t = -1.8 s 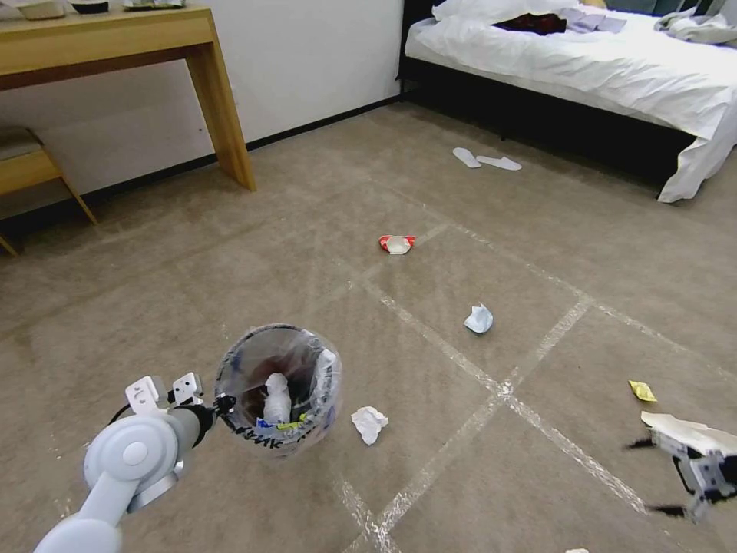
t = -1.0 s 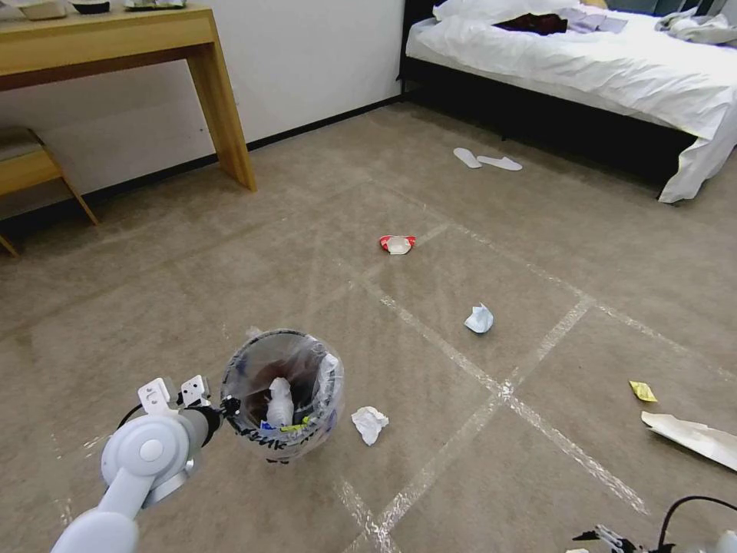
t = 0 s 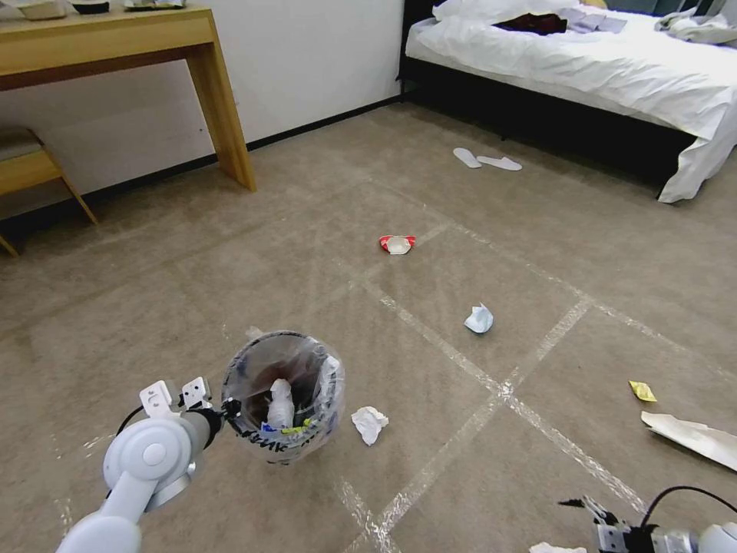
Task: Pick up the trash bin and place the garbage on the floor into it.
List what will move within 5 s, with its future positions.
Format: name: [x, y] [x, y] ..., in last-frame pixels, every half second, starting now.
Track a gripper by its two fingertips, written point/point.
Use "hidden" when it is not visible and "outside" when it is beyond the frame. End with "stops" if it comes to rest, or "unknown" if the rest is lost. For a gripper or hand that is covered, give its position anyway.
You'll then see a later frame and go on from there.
long crumpled white tissue: [557, 551] [557, 551] [557, 551] [557, 551] [557, 551] [557, 551] [557, 551] [555, 548] [553, 545] [542, 495] [487, 422]
robot's right gripper: [565, 506]/outside [551, 465]/[540, 510] [568, 385]/[530, 407] [577, 360]/[542, 391] [565, 458]/[573, 509] [577, 519]/outside [547, 520]/outside [549, 530]/outside [553, 541]/outside [549, 521]/[549, 522] [525, 346]/[525, 346]

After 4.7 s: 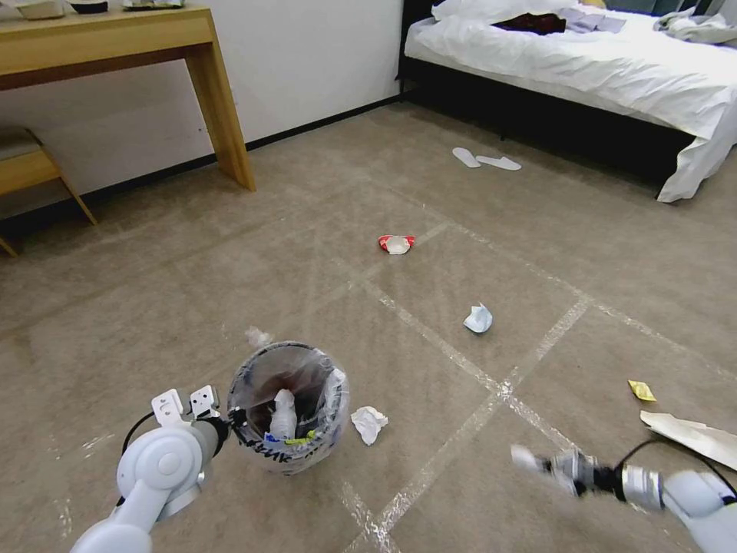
long crumpled white tissue: [536, 463] [455, 395] [374, 327] [312, 332] [275, 368] [267, 378] [272, 381] [272, 383] [277, 393] [277, 400] [268, 403]
robot's right gripper: [532, 465]/[532, 466] [506, 286]/[505, 286] [382, 255]/[382, 255] [295, 327]/[294, 327] [262, 361]/[262, 361] [254, 371]/[254, 371] [260, 371]/[260, 371] [271, 361]/[264, 381] [279, 354]/[266, 398] [310, 290]/[290, 335] [490, 211]/[445, 228]

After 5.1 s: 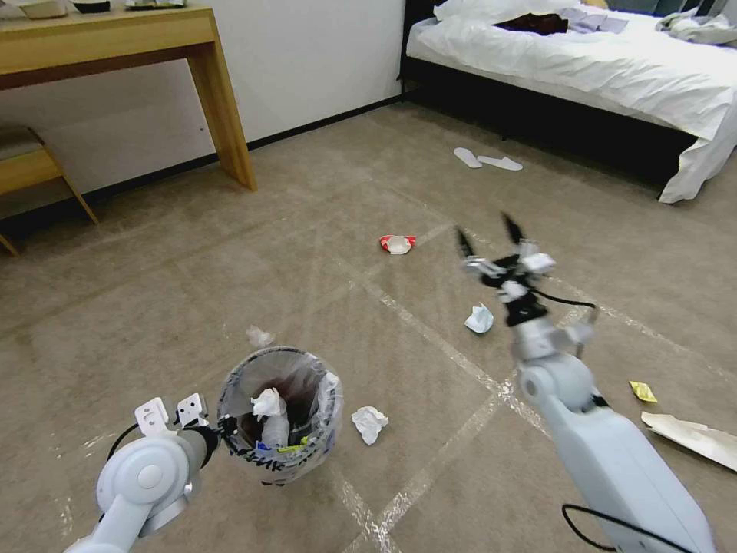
trash bin with plastic liner: [280, 415] [269, 412] [259, 409] stops
long crumpled white tissue: [267, 403] [256, 401] [246, 400] stops
robot's left gripper: [235, 422]/[236, 422] [225, 423]/[225, 423] [213, 421]/[214, 421] [214, 421]/[214, 420] [213, 418]/[213, 418] [213, 418]/[213, 418] [205, 416]/[205, 416] [207, 416]/[207, 416] stops
robot's right gripper: [501, 213]/[455, 227] [592, 275]/[536, 276] [535, 289]/[487, 302] [422, 352]/[410, 392] [364, 367]/[377, 405] [365, 375]/[383, 407] [359, 389]/[380, 420] [375, 394]/[392, 426] [378, 390]/[390, 424] [375, 400]/[380, 436] [379, 400]/[375, 435]

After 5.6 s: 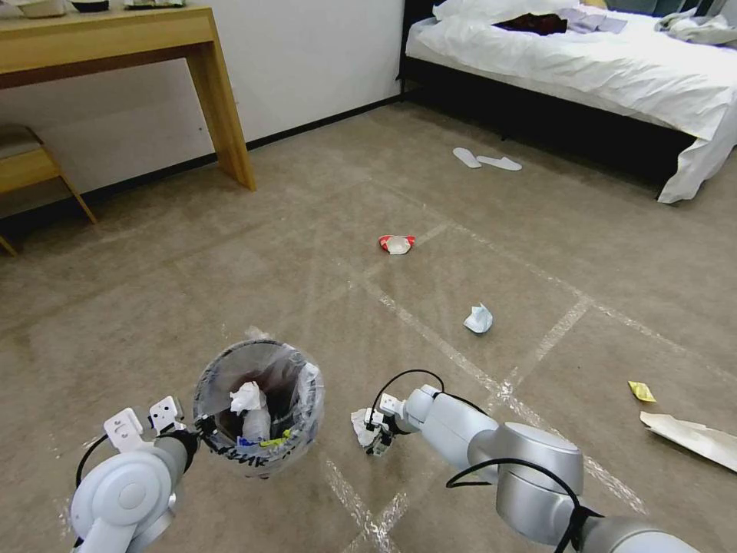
crumpled white tissue: [368, 426] [365, 427] [364, 421] [355, 403] [346, 386] [337, 369] [356, 272] [374, 176] [324, 221] [272, 309] [255, 356]
robot's right gripper: [378, 417]/[369, 450] [376, 417]/[368, 444] [374, 413]/[365, 440] [360, 408]/[357, 416] [350, 403]/[350, 403] [342, 365]/[341, 365] [370, 265]/[370, 265] [393, 188]/[393, 188] [354, 220]/[353, 221] [291, 314]/[291, 314] [285, 370]/[285, 370]

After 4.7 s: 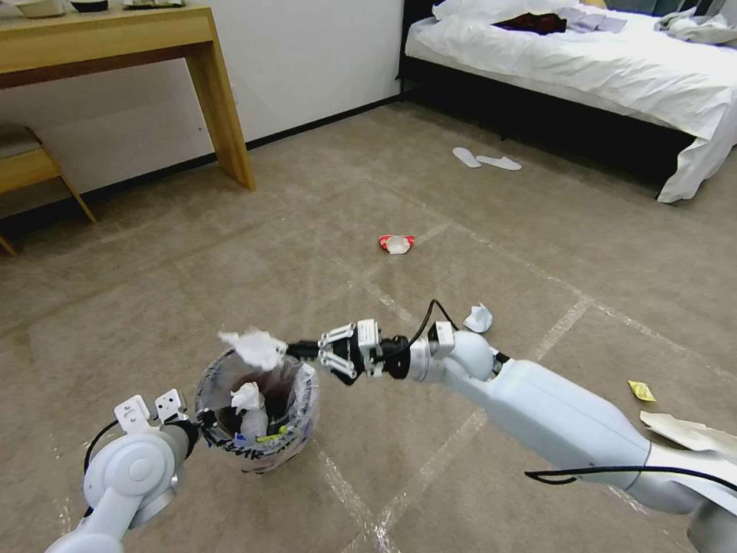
crumpled white tissue: [256, 349] [255, 360] [254, 371] [253, 383] [270, 417] [271, 424] stops
robot's right gripper: [285, 347]/[285, 347] [287, 372]/[287, 372] [283, 369]/[282, 369] [271, 367]/[270, 376] [273, 353]/[270, 393] [287, 309]/[277, 366] [470, 198]/[426, 215] [638, 258]/[574, 254] [696, 309]/[618, 301] [675, 312]/[599, 307] [664, 313]/[590, 308]

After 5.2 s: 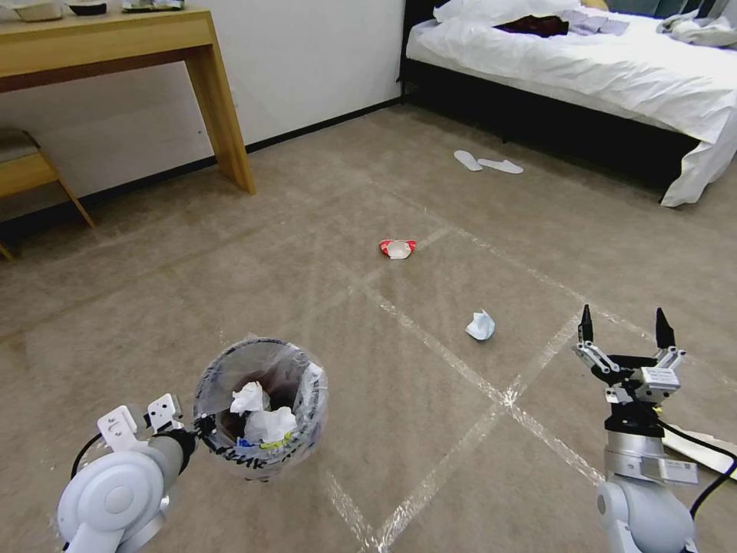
robot's right gripper: [663, 313]/[589, 309] [657, 314]/[584, 310] [650, 314]/[579, 311] [650, 314]/[579, 311] [649, 315]/[578, 312] [643, 315]/[573, 312] [648, 314]/[578, 310] [639, 305]/[572, 311] [581, 335]/[550, 368] [609, 426]/[567, 441] [584, 464]/[539, 465]

